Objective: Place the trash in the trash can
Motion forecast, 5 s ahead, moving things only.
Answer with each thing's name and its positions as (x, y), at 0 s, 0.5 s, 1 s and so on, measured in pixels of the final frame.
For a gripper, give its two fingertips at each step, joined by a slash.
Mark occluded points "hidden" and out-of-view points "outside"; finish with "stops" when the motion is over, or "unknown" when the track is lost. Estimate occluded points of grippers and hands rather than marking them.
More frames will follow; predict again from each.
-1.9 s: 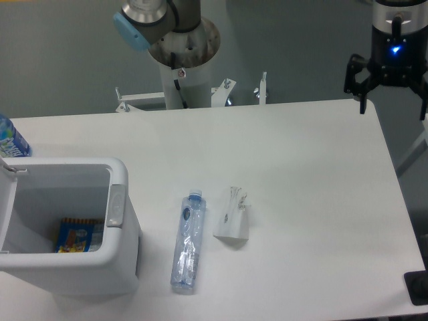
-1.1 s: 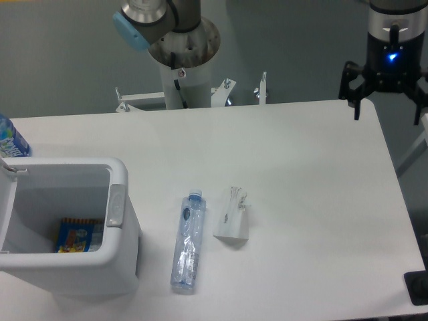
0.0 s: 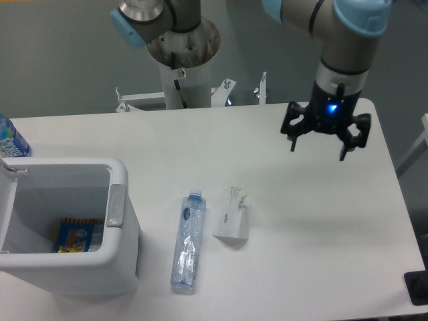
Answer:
white crumpled wrapper: (233, 215) (233, 215) (233, 215) (233, 215) (233, 216) (235, 217) (252, 226) (274, 254) (306, 262) (315, 247) (239, 238)
gripper: (341, 156)/(296, 148) (305, 173)/(265, 163) (287, 198)/(249, 189) (277, 209)/(240, 202) (270, 208)/(235, 201) (259, 210)/(241, 206) (257, 210)/(248, 209) (274, 229)/(264, 227) (316, 238)/(304, 238) (336, 216)/(323, 216) (251, 205)/(237, 203)

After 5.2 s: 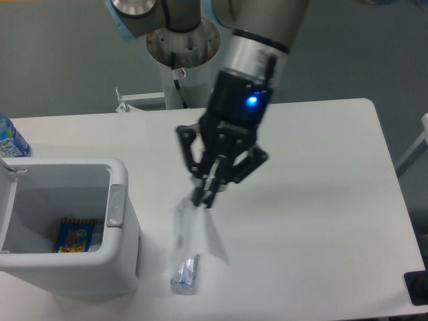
white crumpled wrapper: (195, 235) (115, 228) (68, 216) (75, 241) (74, 247) stops
gripper: (204, 206)/(190, 203) (125, 195)/(110, 190) (75, 183)/(61, 177) (85, 184)/(33, 162) (124, 187)/(65, 165) (206, 197)/(151, 188) (251, 228)/(203, 229) (263, 245)/(221, 246) (243, 255)/(203, 253) (218, 263)/(179, 259) (202, 270)/(164, 265)

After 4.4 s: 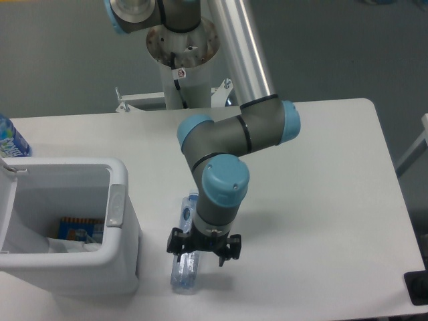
clear plastic bottle: (189, 242) (189, 242) (189, 242) (189, 242) (189, 243) (188, 243) (188, 243) (195, 245) (222, 258) (251, 271) (295, 274)
gripper: (220, 262)/(182, 258) (203, 270)/(165, 264) (204, 274)/(167, 269) (206, 277)/(168, 274) (203, 277)/(173, 274) (199, 276)/(173, 273) (199, 277)/(175, 274) (200, 277)/(176, 275) (218, 285)/(193, 283) (264, 302)/(234, 302) (326, 301)/(288, 301)

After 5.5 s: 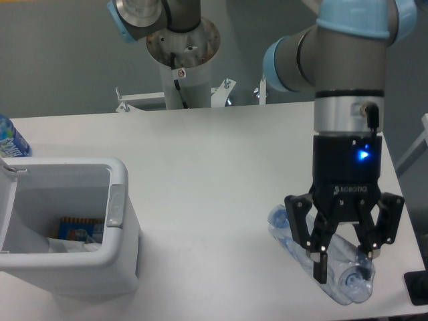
clear plastic bottle: (322, 256) (316, 240) (263, 236) (173, 233) (96, 219) (52, 231) (40, 221) (35, 215) (44, 217) (58, 221) (78, 225)
white trash can: (69, 225) (69, 225) (69, 225) (69, 225) (69, 225) (69, 225) (70, 221) (71, 219) (71, 218) stops
gripper: (363, 277)/(322, 280) (363, 258)/(321, 262) (314, 255)/(271, 257) (205, 255)/(159, 253) (115, 241)/(69, 235) (62, 260)/(17, 251) (47, 247)/(5, 238) (39, 245)/outside (43, 244)/(9, 229) (55, 227)/(4, 202) (105, 226)/(47, 205)

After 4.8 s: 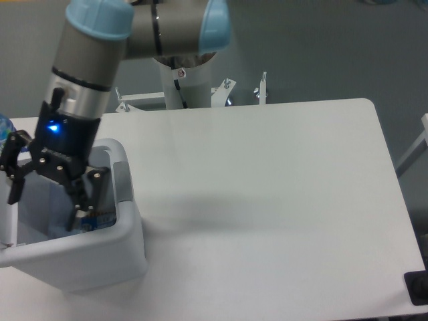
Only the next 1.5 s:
clear plastic bottle: (70, 224) (87, 226) stops
gripper: (67, 228)/(13, 204) (186, 218)/(120, 206) (351, 182)/(285, 193) (412, 148)/(350, 152)

